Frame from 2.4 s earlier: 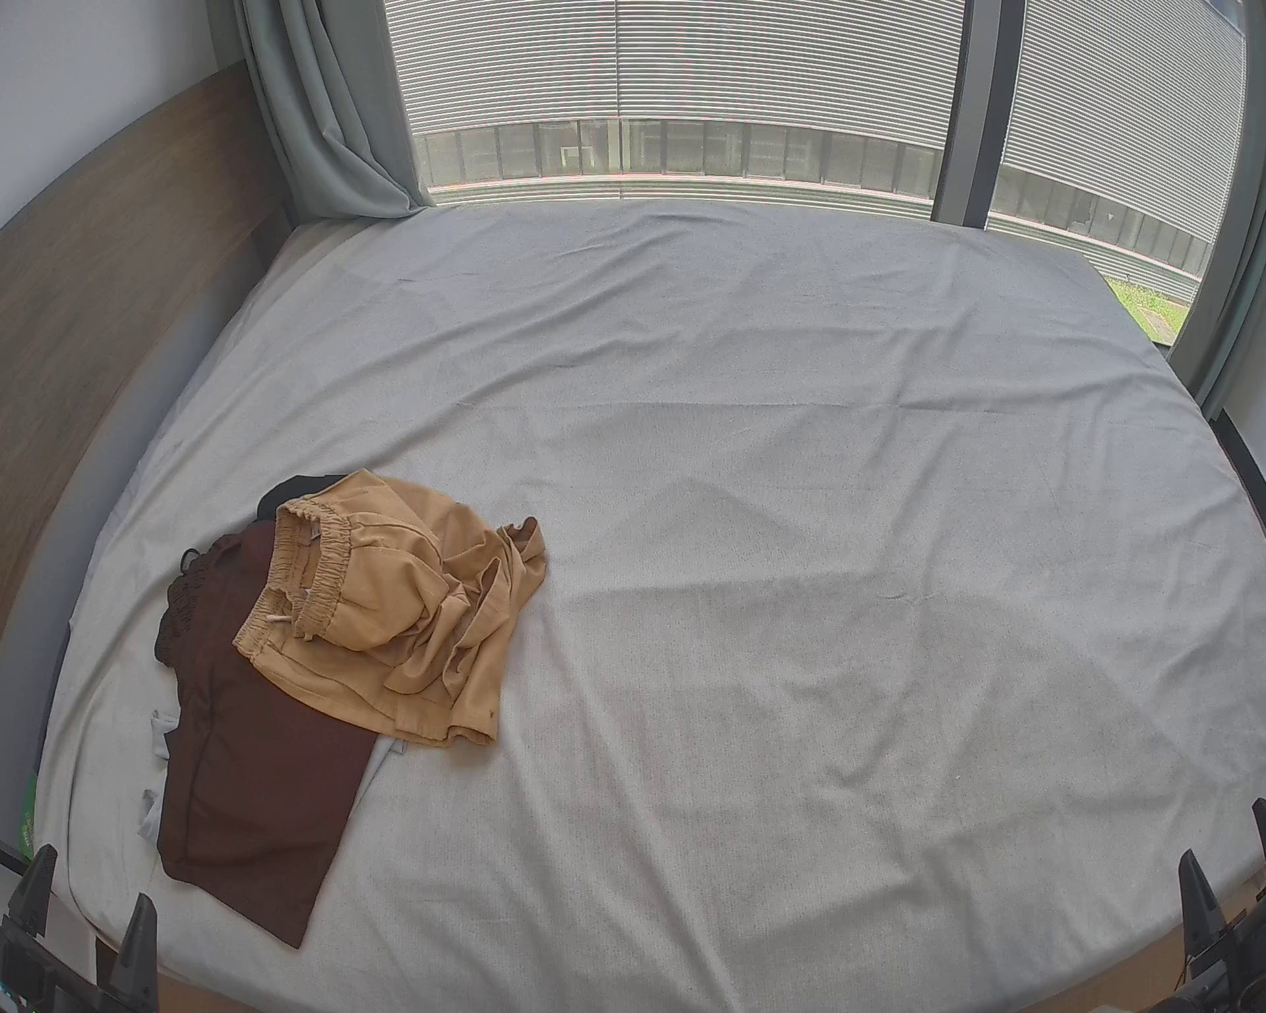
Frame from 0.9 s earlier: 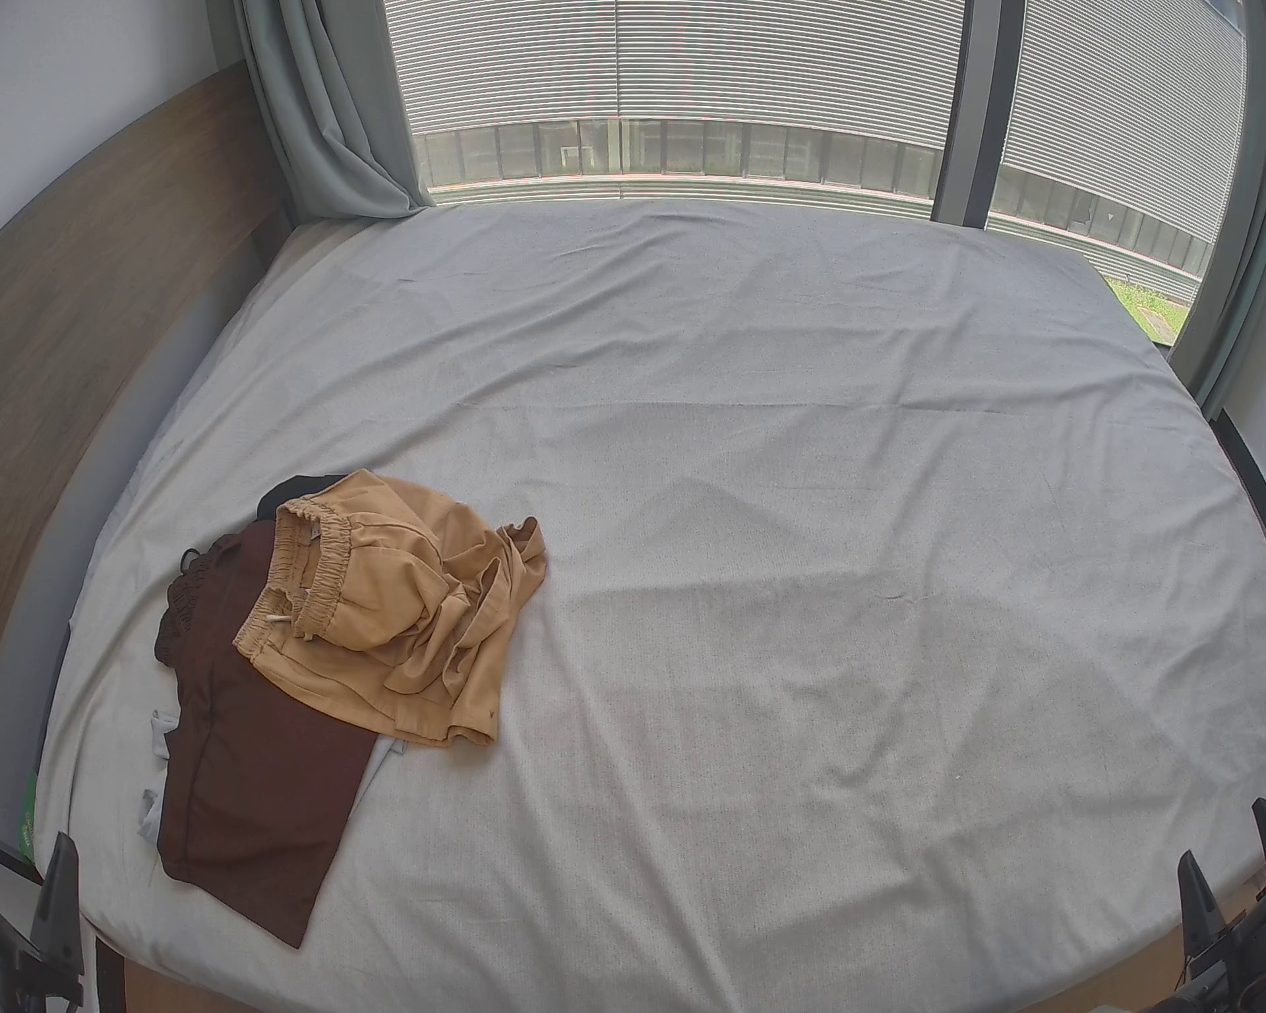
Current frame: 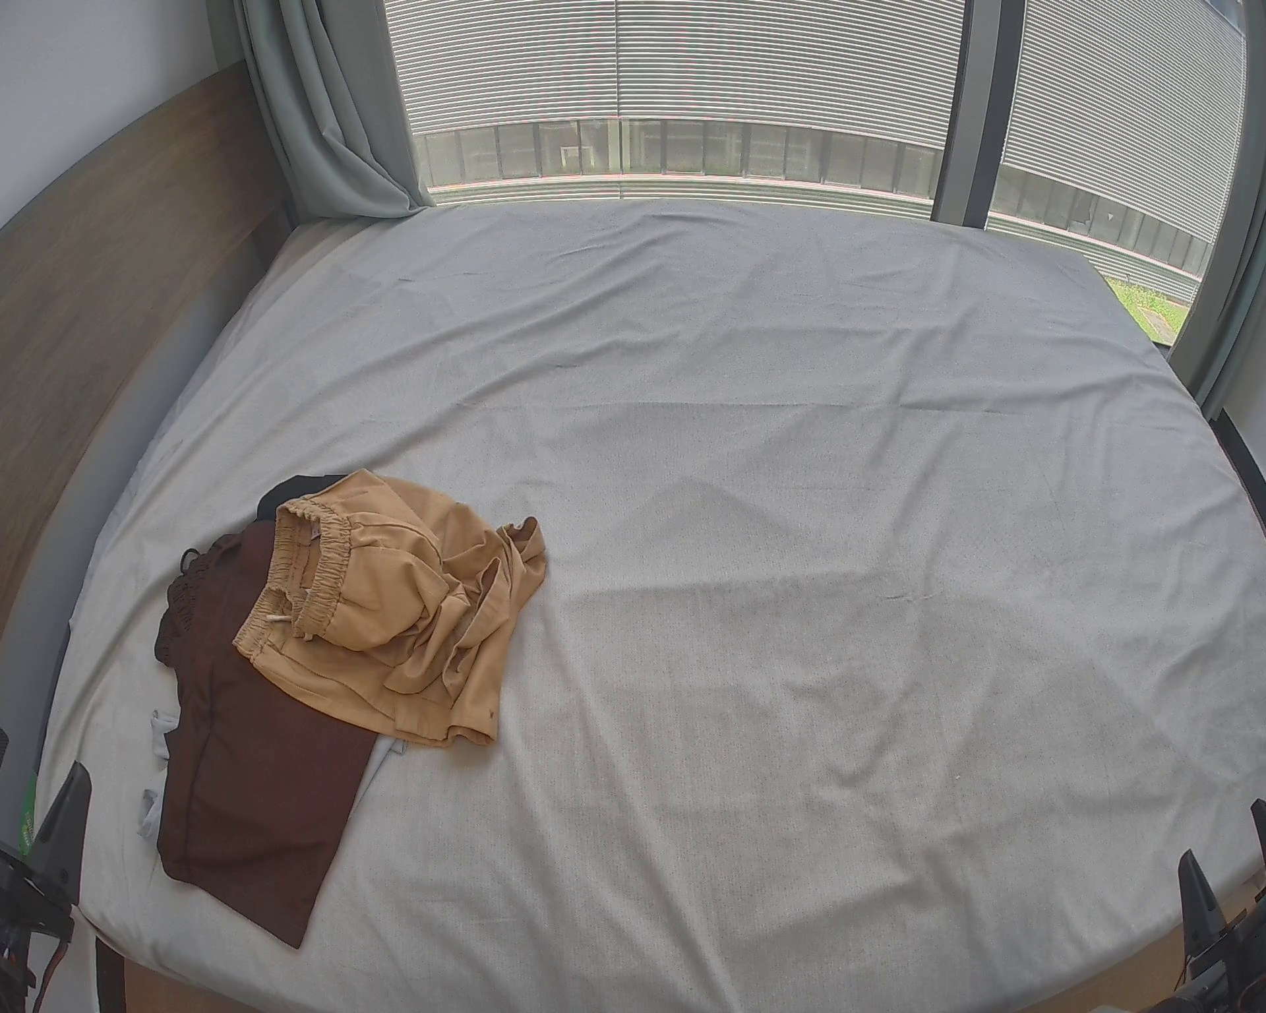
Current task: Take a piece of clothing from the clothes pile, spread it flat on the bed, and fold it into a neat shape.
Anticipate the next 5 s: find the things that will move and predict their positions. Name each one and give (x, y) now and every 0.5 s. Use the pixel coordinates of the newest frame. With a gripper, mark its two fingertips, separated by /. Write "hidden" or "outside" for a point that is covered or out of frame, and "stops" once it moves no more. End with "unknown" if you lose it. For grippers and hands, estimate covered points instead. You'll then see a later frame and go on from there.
robot's left gripper: (7, 735)/(83, 769) (17, 734)/(93, 766) (15, 713)/(91, 741) (51, 668)/(132, 688) (88, 636)/(168, 650) (96, 604)/(173, 612) (138, 583)/(213, 586) (175, 569)/(253, 566) (209, 567)/(288, 562) (248, 572)/(323, 565) (282, 557)/(353, 546)

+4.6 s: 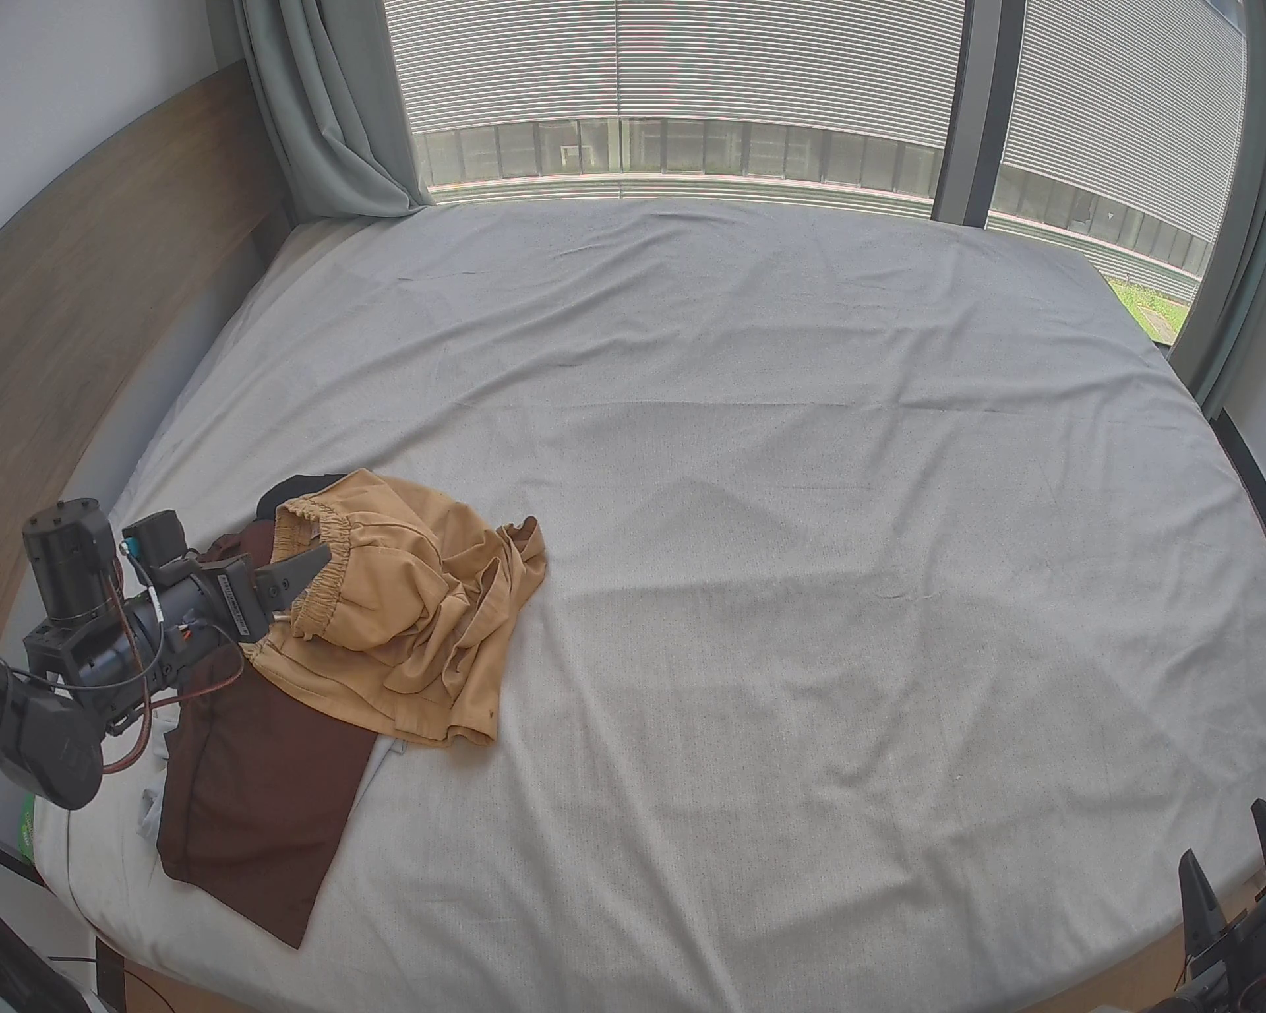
robot's left gripper: (253, 562)/(327, 554) (288, 557)/(358, 544) (312, 555)/(376, 532) (328, 551)/(391, 527) (341, 550)/(402, 524) (373, 544)/(376, 542) (354, 548)/(357, 546) (330, 544)/(333, 543) (319, 567)/(321, 565) (309, 550)/(311, 548) (328, 516)/(330, 513)

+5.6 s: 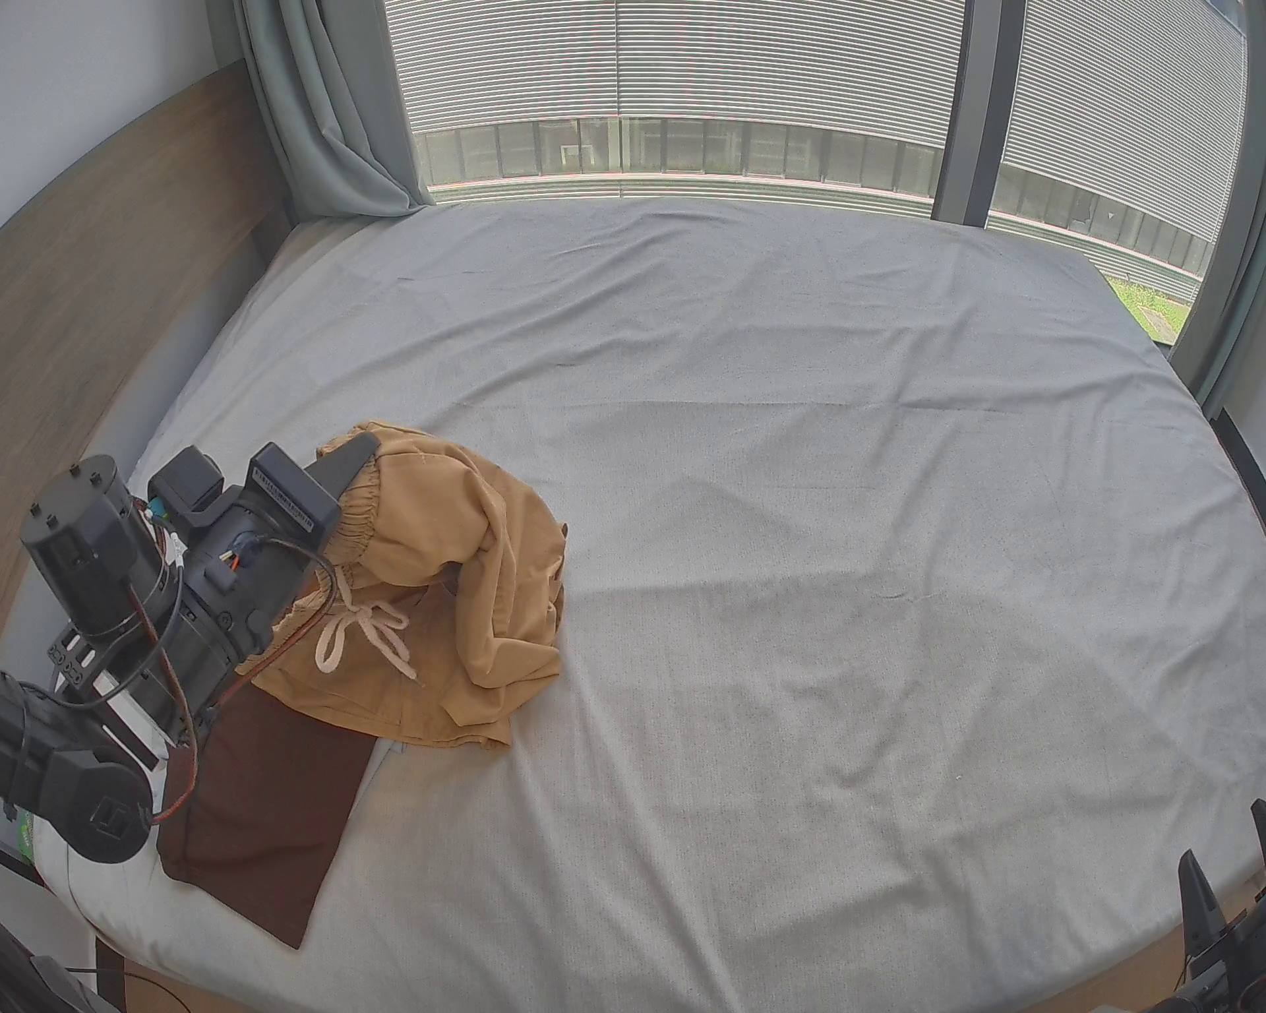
tan drawstring shorts: (415, 597) (455, 595) (500, 590) (570, 579) (658, 595) (752, 632) (861, 652) (905, 616) (826, 625) (764, 663) (745, 681)
robot's left gripper: (372, 450)/(375, 446) (424, 419)/(426, 414) (478, 392)/(481, 386) (579, 353)/(583, 346) (742, 390)/(748, 384) (905, 466)/(911, 460) (1028, 411)/(1035, 405) (1036, 187)/(1040, 177) (804, 380)/(809, 374) (711, 473)/(716, 469) (614, 547)/(619, 545)

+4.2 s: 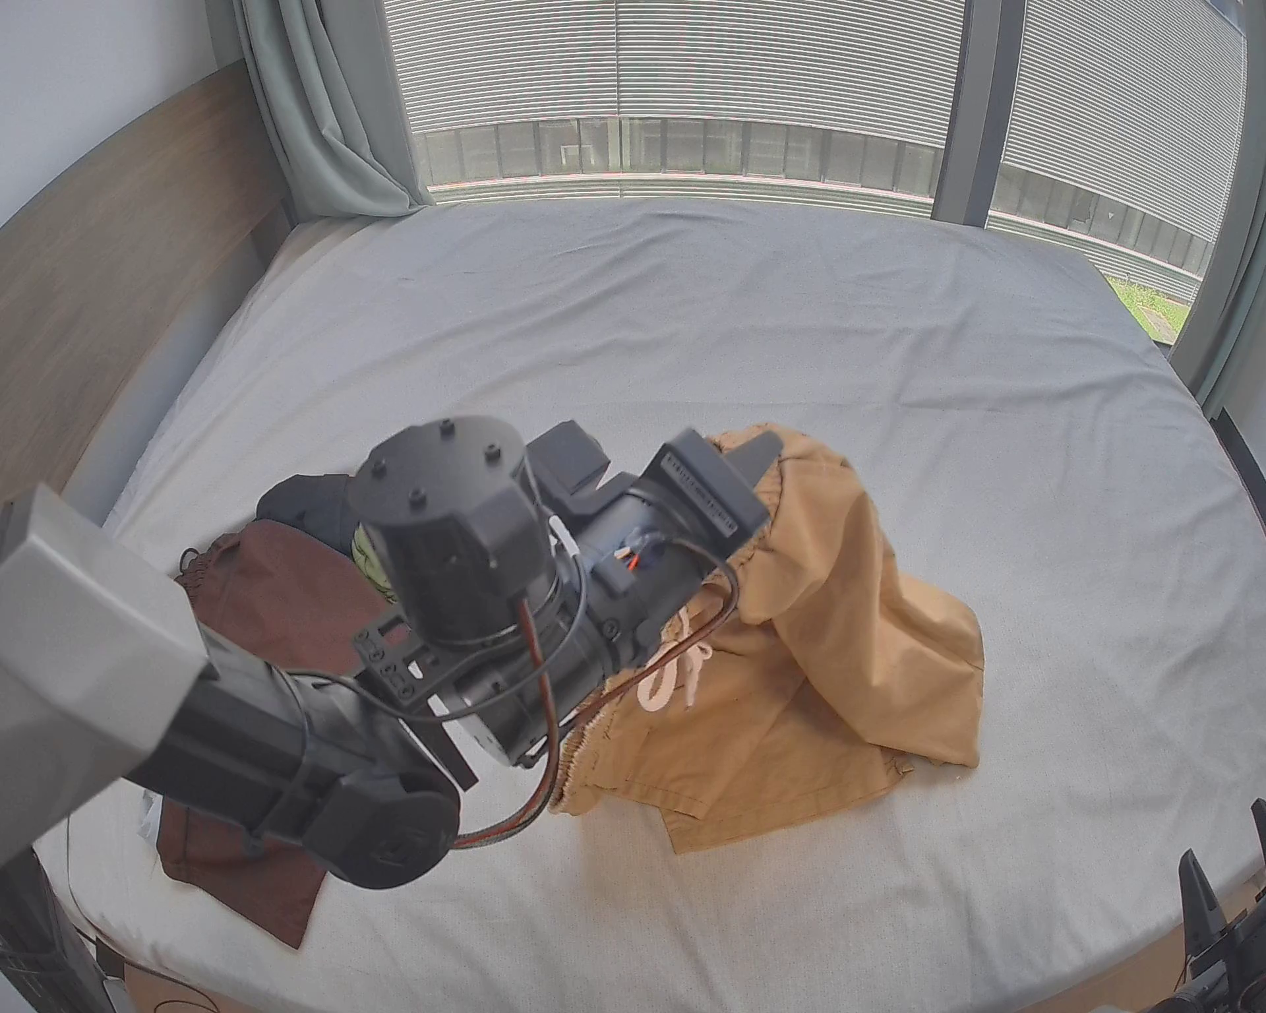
tan drawstring shorts: (775, 649) (756, 672) (738, 683) (718, 687) (707, 690) stops
robot's left gripper: (768, 449)/(773, 444) (667, 514)/(672, 511) (571, 573)/(576, 572) (492, 586)/(497, 586) (483, 620)/(487, 620) (479, 624)/(484, 624) (478, 626)/(482, 626) (474, 621)/(479, 621) (473, 620)/(478, 620) (474, 621)/(479, 621) (463, 621)/(468, 620)
robot's right gripper: (1189, 851)/(1256, 802) (1188, 852)/(1256, 802) (1188, 853)/(1255, 803) (1188, 852)/(1255, 803) (1189, 851)/(1256, 802) (1189, 851)/(1256, 802) (1262, 780)/outside (1214, 716)/outside (1129, 724)/(1189, 672) (1063, 722)/(1123, 672) (1003, 721)/(1054, 686)

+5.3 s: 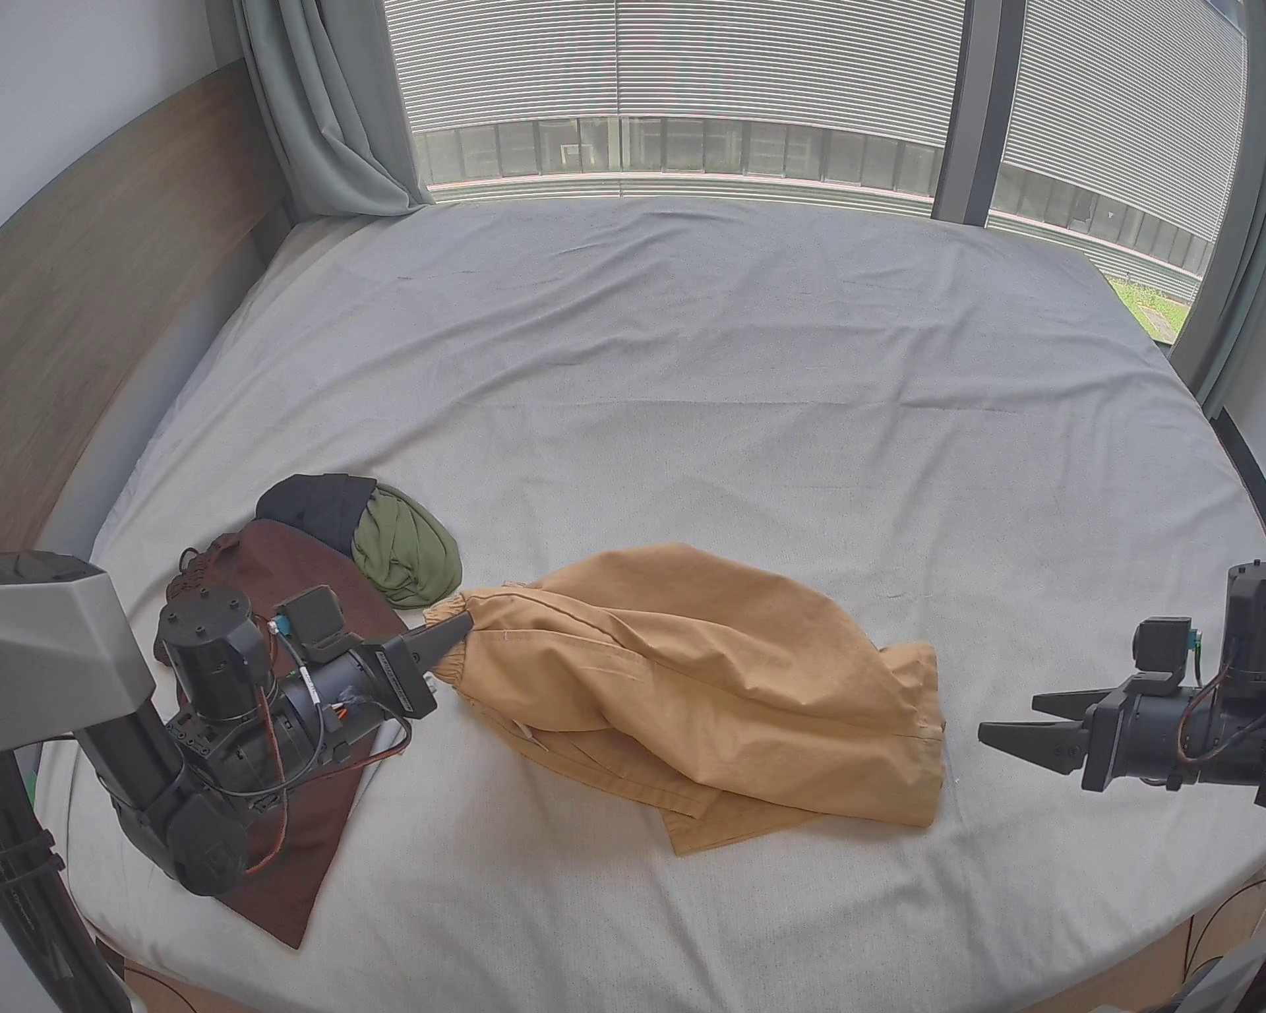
robot's right gripper: (982, 727)/(1035, 698) (950, 719)/(1003, 706) (926, 744)/(981, 736) (907, 752)/(961, 746) (889, 742)/(941, 740) (861, 746)/(911, 745) (861, 739)/(907, 737) (860, 732)/(902, 731) (903, 721)/(905, 721) (914, 717)/(916, 717) (870, 730)/(901, 722)

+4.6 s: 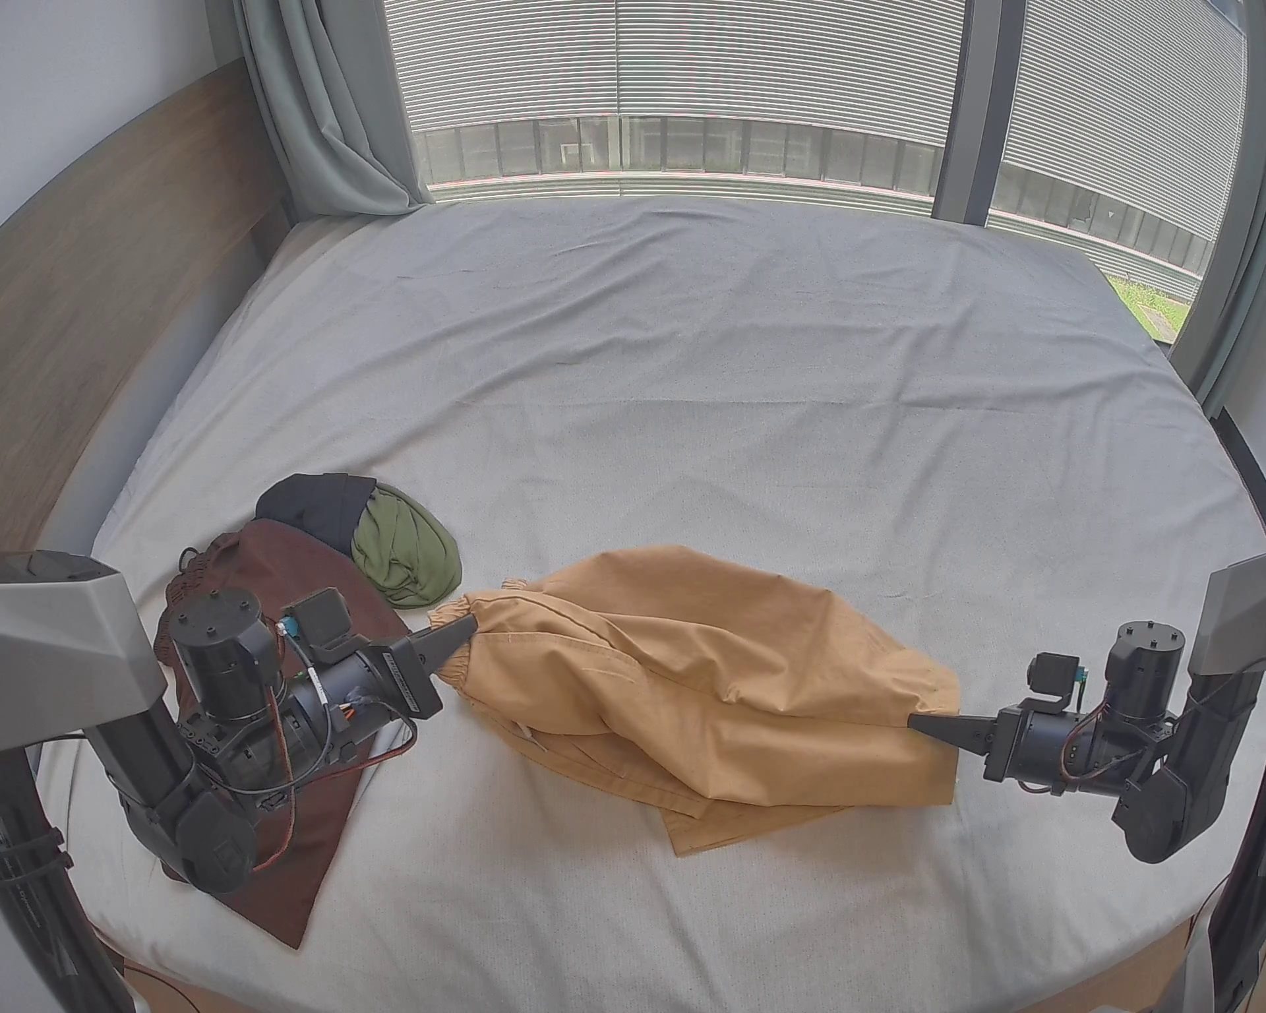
tan drawstring shorts: (706, 692) (702, 694) (699, 694) (698, 694) (698, 689) (696, 681) (696, 673) (687, 661) (678, 649) (675, 638) (676, 629)
robot's left gripper: (469, 624)/(473, 624) (469, 625)/(473, 624) (468, 620)/(472, 619) (467, 618)/(472, 617) (467, 602)/(471, 601) (458, 574)/(463, 573) (437, 565)/(440, 565) (402, 536)/(405, 536) (362, 524)/(365, 524) (351, 512)/(353, 511) (347, 508)/(350, 507)
robot's right gripper: (911, 717)/(914, 716) (864, 733)/(895, 724) (853, 754)/(892, 743) (837, 759)/(875, 746) (863, 736)/(864, 735) (879, 669)/(881, 668) (899, 615)/(901, 614) (922, 571)/(923, 569) (927, 560)/(928, 559) (938, 540)/(939, 538) (953, 524)/(954, 523)

